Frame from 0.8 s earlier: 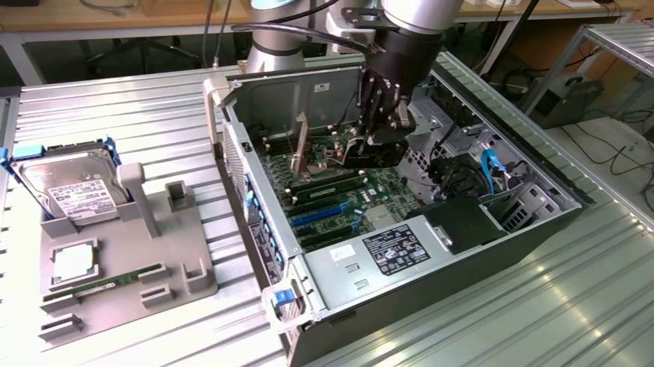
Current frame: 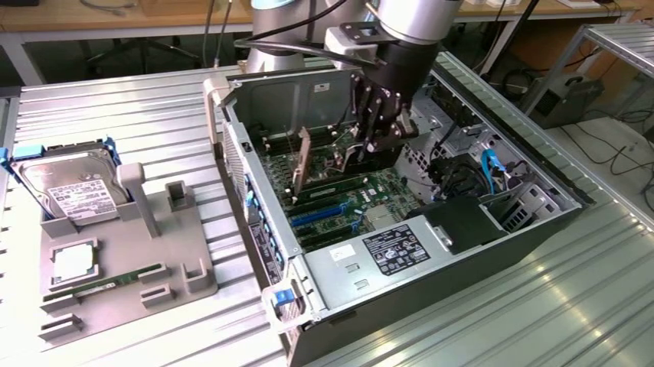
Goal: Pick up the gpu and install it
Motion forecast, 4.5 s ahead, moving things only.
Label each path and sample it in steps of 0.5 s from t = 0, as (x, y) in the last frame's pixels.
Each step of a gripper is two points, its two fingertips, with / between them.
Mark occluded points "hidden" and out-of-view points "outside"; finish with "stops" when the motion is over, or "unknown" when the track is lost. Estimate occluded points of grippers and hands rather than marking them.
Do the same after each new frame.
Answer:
graphics card with metal bracket: (348, 158) (339, 168) (333, 175) (331, 178) (329, 181) (327, 185) (325, 188) (326, 191) (324, 195) (323, 198)
gripper: (360, 150)/(365, 158) (350, 160)/(355, 168) (342, 167)/(347, 175) (339, 172)/(344, 180) (337, 177)/(342, 186) (336, 181)/(341, 190) (334, 185)/(339, 193) (334, 188)/(338, 196) (331, 191)/(336, 199) (330, 194)/(334, 202)

